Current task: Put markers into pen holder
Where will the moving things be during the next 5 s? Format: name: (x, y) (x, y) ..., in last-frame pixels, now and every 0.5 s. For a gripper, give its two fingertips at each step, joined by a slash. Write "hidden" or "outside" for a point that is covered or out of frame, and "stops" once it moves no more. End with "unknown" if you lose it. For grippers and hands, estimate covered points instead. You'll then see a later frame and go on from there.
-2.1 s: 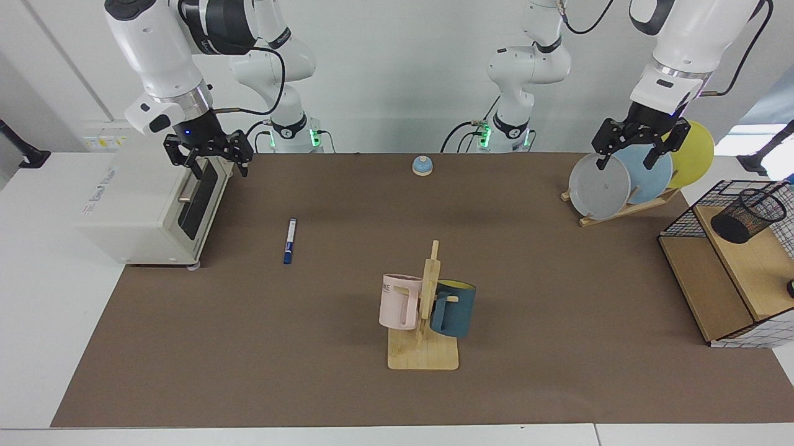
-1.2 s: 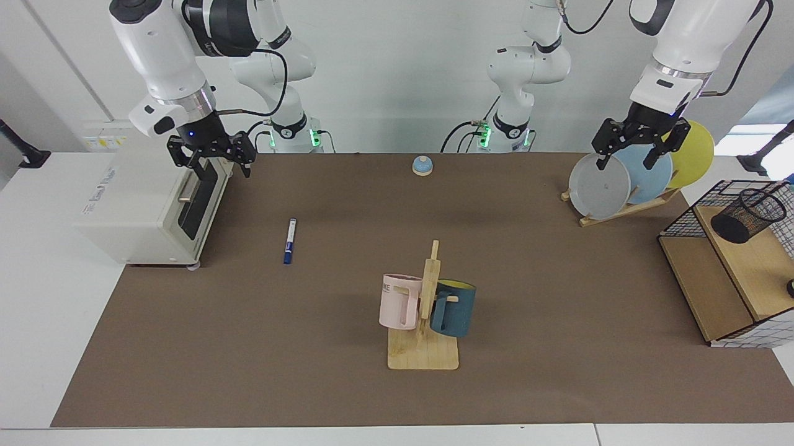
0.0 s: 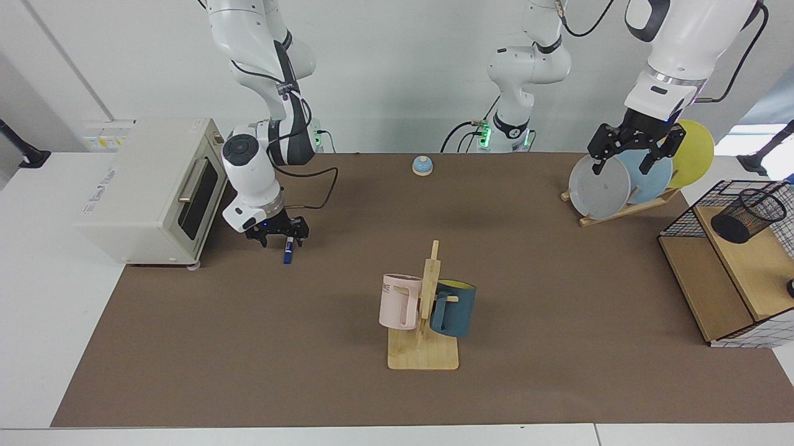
white marker with blue cap: (290, 240) (289, 240) (288, 239) (301, 224) (339, 184) (399, 150) (442, 140) (456, 144) (456, 145) (457, 145) (484, 150)
robot's left gripper: (595, 172)/(638, 171) (577, 174)/(619, 175) (556, 174)/(598, 175) (538, 173)/(579, 172) (512, 166)/(552, 170) (505, 149)/(539, 169) (505, 140)/(526, 167) (486, 130)/(502, 156) (468, 130)/(477, 148) (471, 139)/(473, 144) (490, 142)/(493, 147)
robot's right gripper: (264, 245)/(297, 244) (268, 251)/(296, 251) (282, 253)/(287, 253) (291, 239)/(297, 240) (330, 193)/(334, 195) (387, 154)/(391, 158) (425, 147)/(427, 153) (448, 149)/(450, 155) (448, 150)/(450, 155) (448, 150)/(450, 155) (402, 136)/(419, 154)

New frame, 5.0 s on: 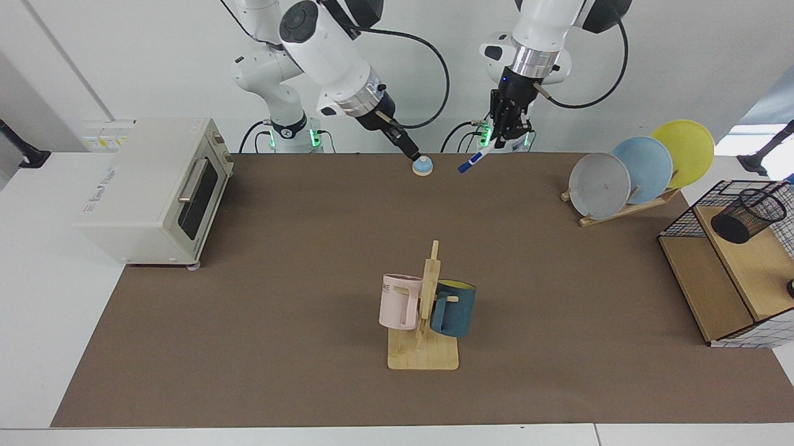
white marker with blue cap: (485, 150) (571, 164) (648, 164) (729, 158) (766, 164) (782, 173) (784, 184) (771, 199) (760, 207) stops
robot's left gripper: (492, 142)/(495, 147) (576, 152)/(582, 156) (650, 147)/(656, 152) (741, 134)/(747, 139) (774, 145)/(781, 151) (792, 149)/outside outside (775, 186)/(782, 191) (760, 178)/(786, 202) (700, 195)/(734, 223) (620, 201)/(659, 219)
robot's right gripper: (399, 135)/(417, 154) (279, 159)/(315, 165) (215, 170)/(258, 166) (212, 164)/(255, 159) (202, 164)/(244, 160) stops

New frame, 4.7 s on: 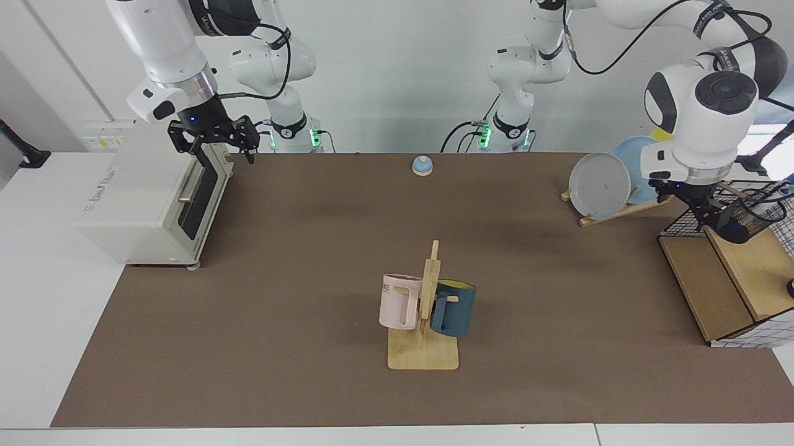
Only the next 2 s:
robot's left gripper: (658, 201)/(694, 226) (608, 204)/(647, 219) (604, 213)/(645, 218) (601, 169)/(646, 172) (601, 162)/(645, 165)

